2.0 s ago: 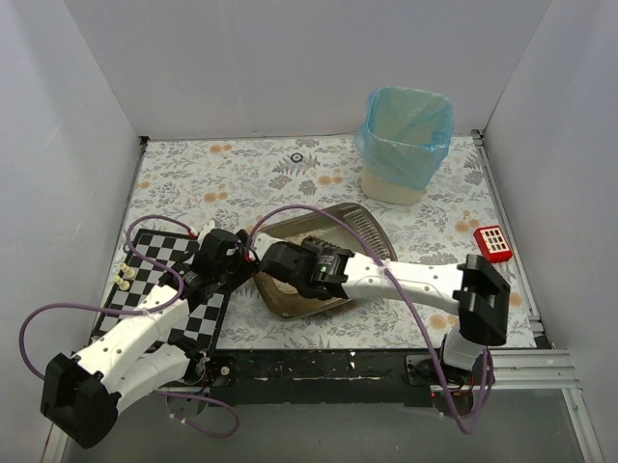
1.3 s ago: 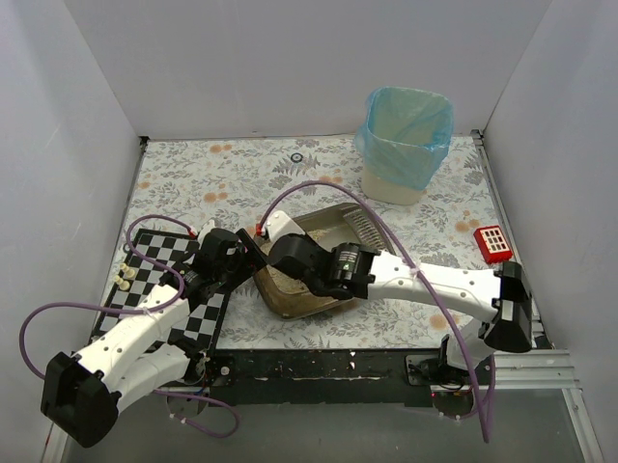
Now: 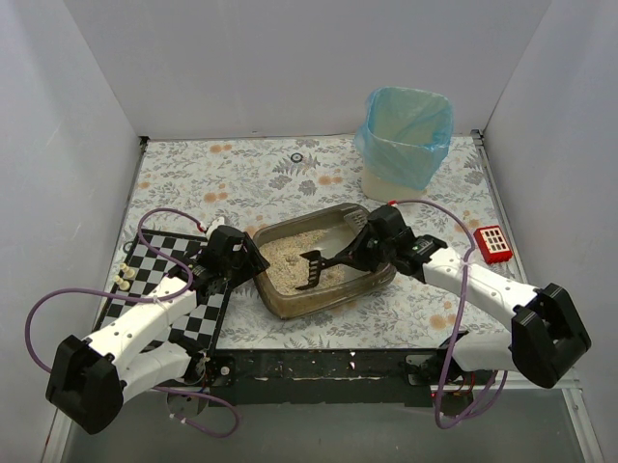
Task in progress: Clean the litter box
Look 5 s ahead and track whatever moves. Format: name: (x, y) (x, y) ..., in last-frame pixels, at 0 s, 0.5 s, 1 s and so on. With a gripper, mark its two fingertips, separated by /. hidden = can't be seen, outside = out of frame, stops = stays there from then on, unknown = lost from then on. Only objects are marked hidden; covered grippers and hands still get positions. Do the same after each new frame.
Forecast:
black slotted litter scoop: (325, 264) (307, 259) (303, 261) (315, 269) (315, 268) (322, 258) (332, 250) (336, 248) (331, 250) stops
small beige litter clump: (291, 259) (286, 261) (281, 263) (284, 265) (284, 264) (294, 252) (305, 240) (312, 238) (307, 242) stops
robot's left gripper: (252, 274)/(268, 264) (254, 270)/(268, 262) (248, 269)/(273, 254) (246, 273)/(273, 256) (245, 268)/(270, 250) (248, 269)/(273, 252) (253, 272)/(276, 255) (253, 273)/(276, 257) stops
robot's right gripper: (338, 259)/(340, 260) (315, 252)/(317, 254) (314, 256)/(316, 257) (327, 265)/(329, 266) (331, 267)/(332, 268) (343, 249)/(344, 250) (360, 257)/(361, 258) (365, 254)/(365, 255) (359, 252)/(359, 253) (353, 252)/(354, 253) (353, 251)/(353, 252)

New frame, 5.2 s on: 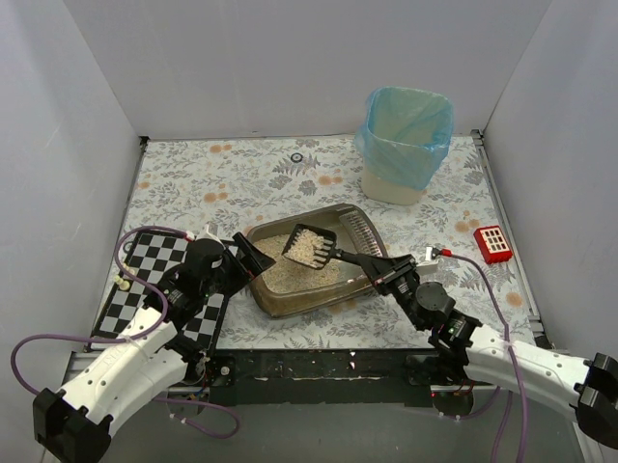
black slotted litter scoop: (332, 253) (333, 253) (334, 253) (335, 253) (337, 251) (341, 247) (345, 247) (349, 245) (353, 243) (357, 237) (358, 206)
small beige litter clump: (307, 245) (309, 243) (310, 243) (311, 244) (310, 241) (314, 237) (318, 237) (321, 235) (323, 234) (326, 229) (325, 201)
robot's right gripper: (358, 255)/(358, 256) (357, 259)/(358, 260) (360, 257)/(361, 258) (360, 256)/(360, 257) (362, 252)/(362, 254) (366, 246)/(367, 248) (369, 247)/(370, 248) (373, 244)/(374, 245) (378, 244)/(379, 245) (379, 238)/(381, 239) (379, 207)/(381, 209)

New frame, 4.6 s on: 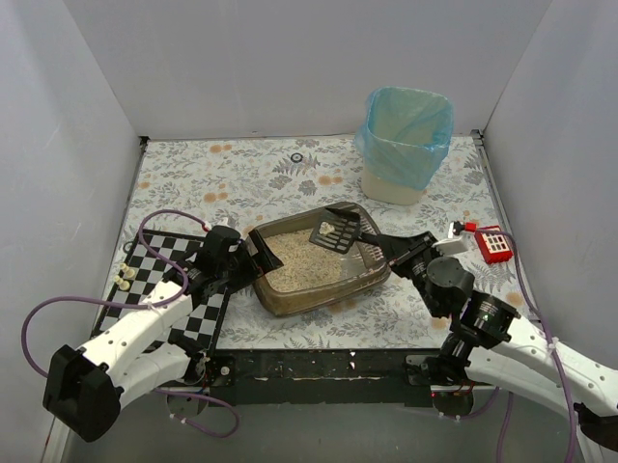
black slotted litter scoop: (357, 236) (362, 199) (398, 144) (443, 102) (437, 95) (443, 97) (445, 113) (388, 187) (331, 262) (338, 266) (343, 265)
small beige litter clump: (326, 229) (329, 194) (366, 139) (417, 96) (422, 96) hidden hidden hidden hidden hidden hidden
robot's left gripper: (255, 279)/(282, 263) (257, 278)/(284, 262) (257, 278)/(284, 261) (258, 277)/(284, 261) (257, 277)/(284, 262) (257, 278)/(283, 262) (251, 276)/(277, 259) (244, 273)/(269, 256) stops
robot's right gripper: (379, 236)/(380, 237) (382, 204)/(383, 205) (421, 152)/(423, 154) (466, 106)/(467, 108) (446, 91)/(449, 91) (417, 108)/(420, 107) (467, 102)/(470, 102) (375, 188)/(376, 188) (349, 257)/(351, 257) (361, 257)/(363, 258) (361, 260)/(368, 264)

